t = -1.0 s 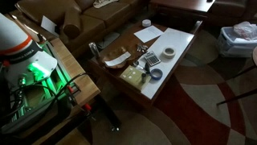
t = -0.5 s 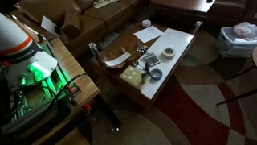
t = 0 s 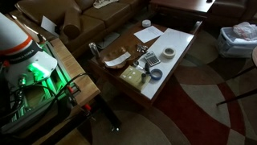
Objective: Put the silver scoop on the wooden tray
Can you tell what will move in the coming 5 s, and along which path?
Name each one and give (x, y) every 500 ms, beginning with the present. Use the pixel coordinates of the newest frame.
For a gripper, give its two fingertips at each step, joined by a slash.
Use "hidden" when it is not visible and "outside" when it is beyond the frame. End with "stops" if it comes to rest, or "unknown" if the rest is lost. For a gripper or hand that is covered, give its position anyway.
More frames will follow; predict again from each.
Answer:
gripper: outside outside (82, 18)/(77, 16) (94, 18)/(91, 15) (116, 35)/(116, 29) (118, 42)/(120, 37) (124, 42)/(126, 36) (136, 50)/(141, 44) (135, 52)/(141, 46) (127, 62)/(132, 59) (126, 60)/(131, 57)

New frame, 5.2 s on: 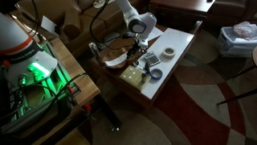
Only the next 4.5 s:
silver scoop: (139, 66) (139, 66) (139, 66) (140, 66) (141, 61) (135, 57) (128, 54) (120, 51) (126, 52) (132, 53)
black tape roll: (147, 68) (147, 68) (147, 68) (148, 68) (151, 70) stops
gripper: (127, 59)/(133, 55) (137, 62)/(143, 56) (137, 65)/(143, 60) (139, 63)/(140, 62) (138, 61)/(139, 61) (135, 57)/(135, 57) (120, 55)/(120, 54) (118, 50)/(118, 49) (123, 49)/(123, 48) (128, 53)/(128, 53)

